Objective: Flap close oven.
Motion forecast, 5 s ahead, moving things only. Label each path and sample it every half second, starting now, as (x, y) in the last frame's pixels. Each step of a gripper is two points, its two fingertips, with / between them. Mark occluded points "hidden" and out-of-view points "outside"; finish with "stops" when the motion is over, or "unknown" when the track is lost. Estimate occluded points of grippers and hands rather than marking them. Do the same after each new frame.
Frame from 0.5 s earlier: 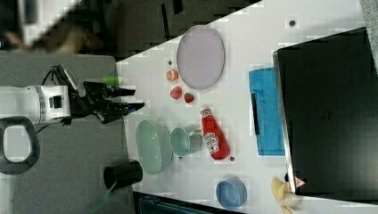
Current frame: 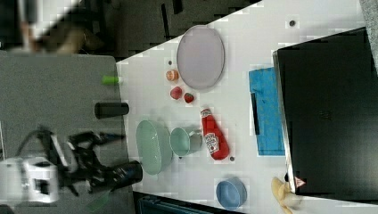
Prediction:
oven door with black handle: (268, 112) (268, 112) (268, 112) (268, 112) (268, 112) (268, 112) (267, 112) (266, 113) (268, 114) (272, 115) (276, 115)
black robot gripper: (125, 137)/(126, 172) (167, 121)/(166, 145) (208, 104)/(206, 118) (249, 88)/(245, 92) (257, 85)/(253, 88) (264, 83)/(259, 85) (267, 83)/(262, 84) (265, 82)/(261, 83) (253, 80)/(253, 82) (228, 80)/(236, 86) (204, 81)/(218, 90)

